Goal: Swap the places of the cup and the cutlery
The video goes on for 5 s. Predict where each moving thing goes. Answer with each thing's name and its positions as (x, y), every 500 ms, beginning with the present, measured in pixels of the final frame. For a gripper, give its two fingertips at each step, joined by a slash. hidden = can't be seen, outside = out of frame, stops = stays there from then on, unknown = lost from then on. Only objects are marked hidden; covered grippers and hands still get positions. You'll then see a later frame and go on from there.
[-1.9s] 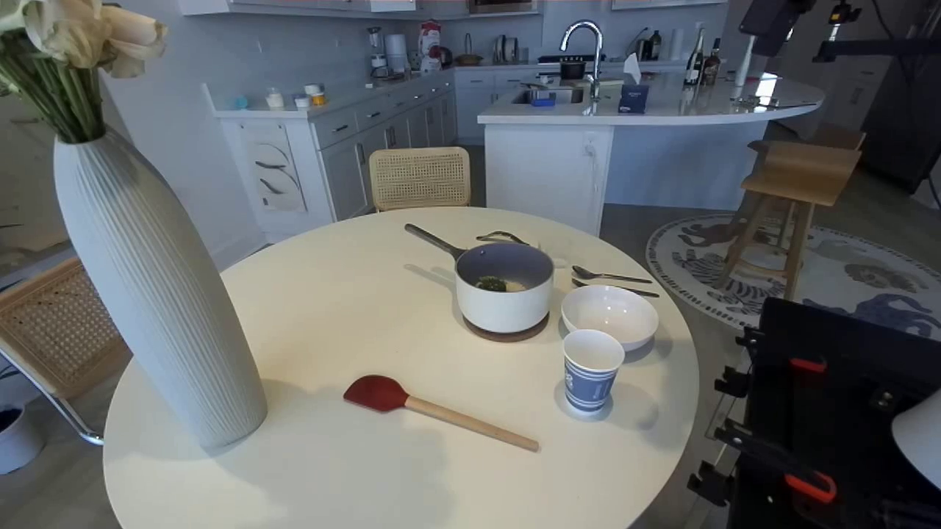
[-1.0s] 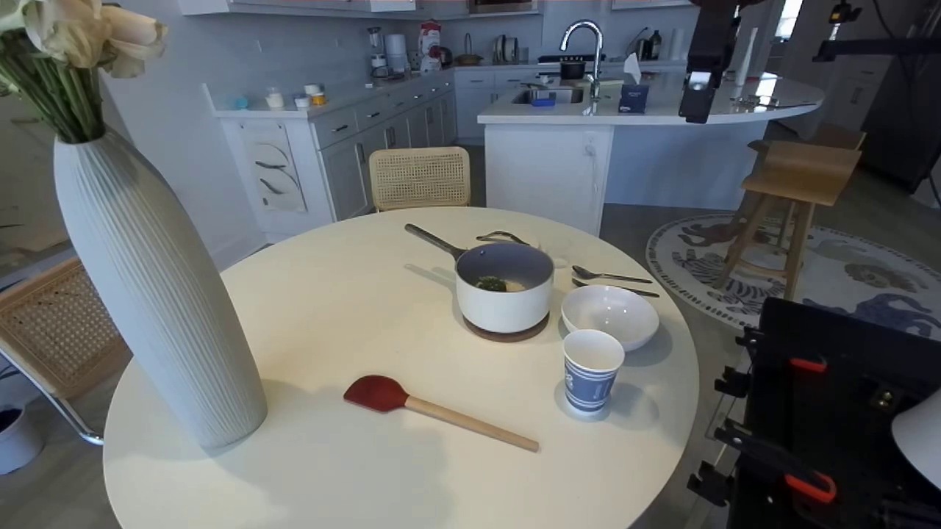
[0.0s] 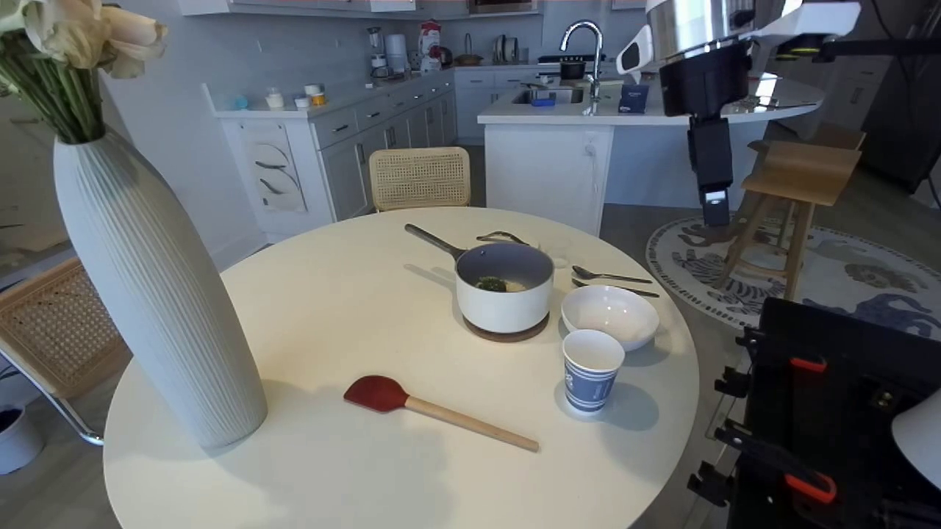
blue and white paper cup: (591, 372) (591, 372) (591, 372) (591, 372) (591, 372) (591, 372) (594, 372) (603, 373) (605, 371) (593, 359) (566, 334)
gripper: (707, 204)/(714, 224) (688, 242)/(691, 269) (644, 253)/(639, 281) (627, 282)/(619, 314) (629, 311)/(621, 347) (628, 327)/(620, 365) (620, 348)/(612, 389) (611, 376)/(608, 395) (606, 378)/(606, 380) (601, 363)/(600, 364) (570, 326)/(569, 327)

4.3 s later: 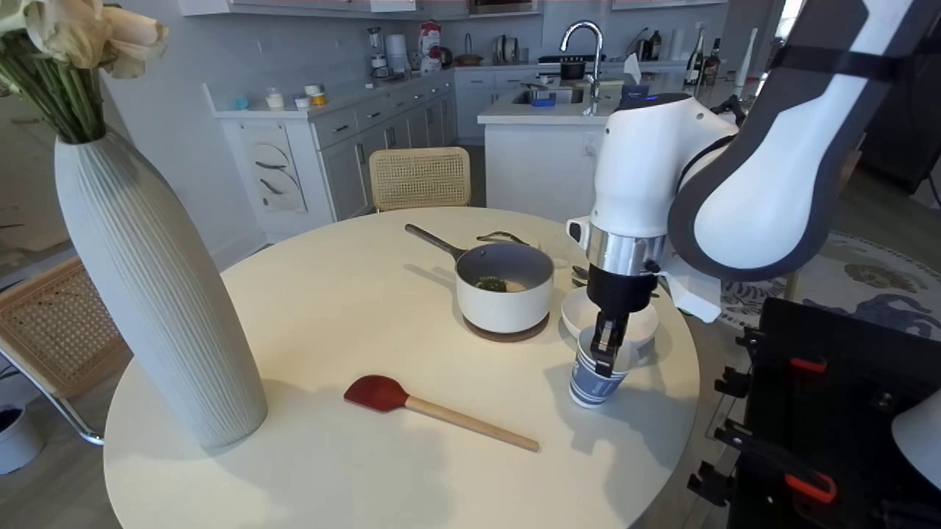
blue and white paper cup: (601, 367) (575, 343) (544, 325) (511, 328) (488, 335) (478, 336) (475, 340) stops
gripper: (603, 369)/(602, 370) (583, 339)/(582, 340) (542, 310)/(541, 311) (508, 320)/(507, 320) (474, 323)/(473, 324) (467, 331)/(466, 332) (464, 339)/(463, 341) (467, 327)/(450, 346) (463, 286)/(433, 314) (479, 216)/(448, 237) (540, 182)/(514, 201)

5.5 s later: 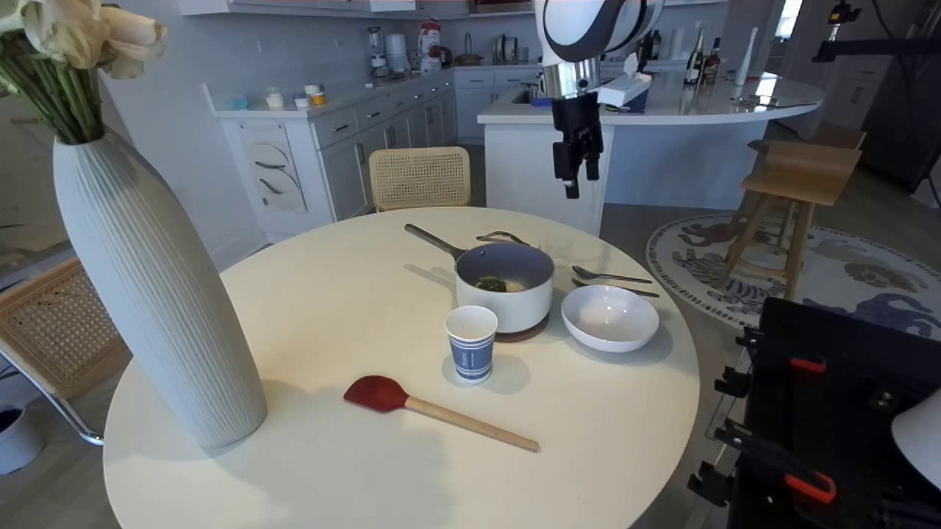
gripper: (592, 180)/(574, 197) (626, 183)/(616, 198) (656, 188)/(654, 203) (657, 190)/(656, 205) (645, 225)/(646, 242) (638, 240)/(637, 261) (637, 248)/(636, 269) (625, 253)/(624, 274) (615, 263)/(615, 282) (611, 268)/(611, 286) (608, 274)/(608, 289)

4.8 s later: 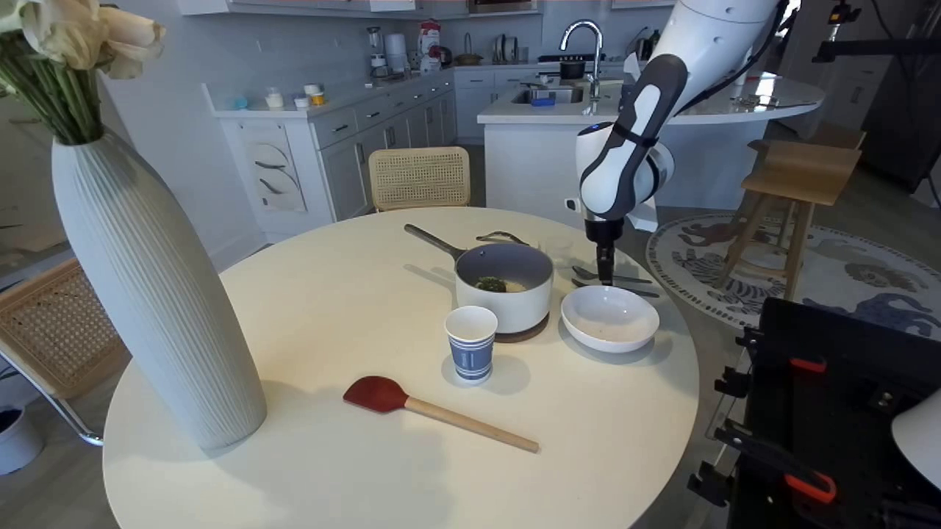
metal fork: (613, 288) (613, 288) (613, 288) (612, 287) (610, 286) (604, 279) (599, 264) (602, 248) (610, 252) (621, 272) (632, 292)
gripper: (609, 271)/(609, 288) (607, 276)/(606, 289) (607, 278)/(607, 291) (605, 284)/(605, 290) (604, 285)/(603, 287) (597, 278)/(597, 280) (592, 260)/(592, 262) (599, 244)/(599, 246) (611, 243)/(611, 245) (621, 262)/(621, 264) (622, 289)/(622, 292)

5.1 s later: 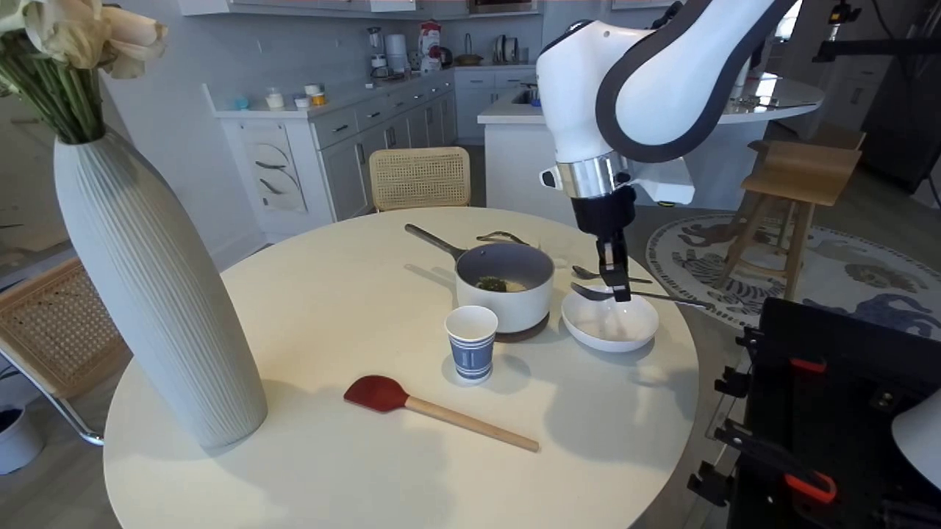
metal fork: (635, 297) (627, 316) (618, 336) (609, 352) (599, 358) (591, 365) (587, 370) stops
gripper: (622, 295)/(622, 299) (616, 317)/(616, 320) (609, 339)/(609, 343) (597, 350)/(596, 353) (587, 355)/(586, 358) (579, 362)/(578, 366) (576, 368)/(575, 372) (574, 370)/(574, 374) (576, 360)/(571, 383) (570, 336)/(561, 370) (574, 316)/(563, 347)

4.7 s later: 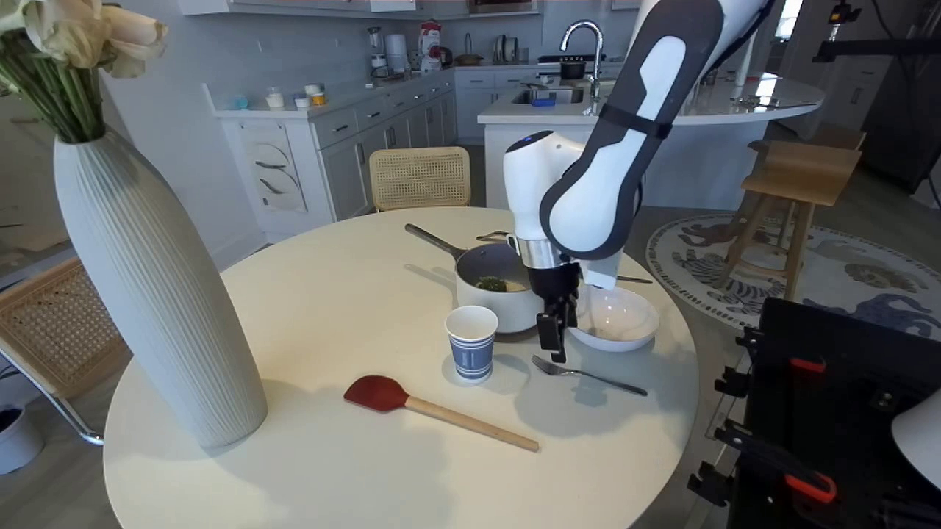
gripper: (570, 327)/(560, 359) (582, 301)/(571, 332) (604, 253)/(594, 280) (600, 224)/(595, 247) (592, 235)/(589, 256) (591, 245)/(588, 264) (601, 246)/(598, 264) (602, 255)/(603, 272) (601, 262)/(602, 280) (603, 267)/(603, 280) (605, 274)/(605, 277)

